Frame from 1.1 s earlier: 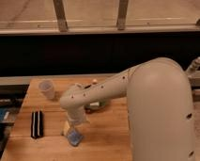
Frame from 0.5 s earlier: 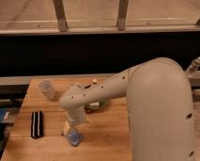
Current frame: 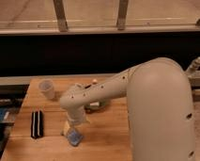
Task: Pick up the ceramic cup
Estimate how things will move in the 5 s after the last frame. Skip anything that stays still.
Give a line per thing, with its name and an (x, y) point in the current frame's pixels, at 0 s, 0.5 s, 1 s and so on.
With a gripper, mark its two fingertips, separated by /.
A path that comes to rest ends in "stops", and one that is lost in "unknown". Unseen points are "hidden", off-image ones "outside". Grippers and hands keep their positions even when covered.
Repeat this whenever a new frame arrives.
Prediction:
robot's right gripper: (67, 135)/(87, 124) (67, 135)/(87, 124) (67, 135)/(87, 124) (66, 131)/(86, 119) (60, 112)/(80, 99) (54, 98)/(73, 85) (50, 97)/(69, 83) (47, 96)/(65, 82) (45, 91)/(62, 77) (44, 89)/(60, 75) (44, 87)/(59, 74)

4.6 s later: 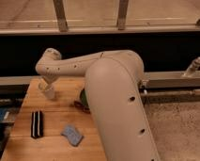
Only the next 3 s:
white ceramic cup: (47, 90) (47, 90) (47, 90) (47, 90) (48, 90) (48, 86) (46, 81)
robot's right gripper: (44, 89)/(59, 75) (44, 87)/(59, 74) (45, 86)/(60, 73) (46, 88)/(61, 77) (50, 89)/(57, 83) (52, 86)/(53, 86) (50, 77)/(51, 76)

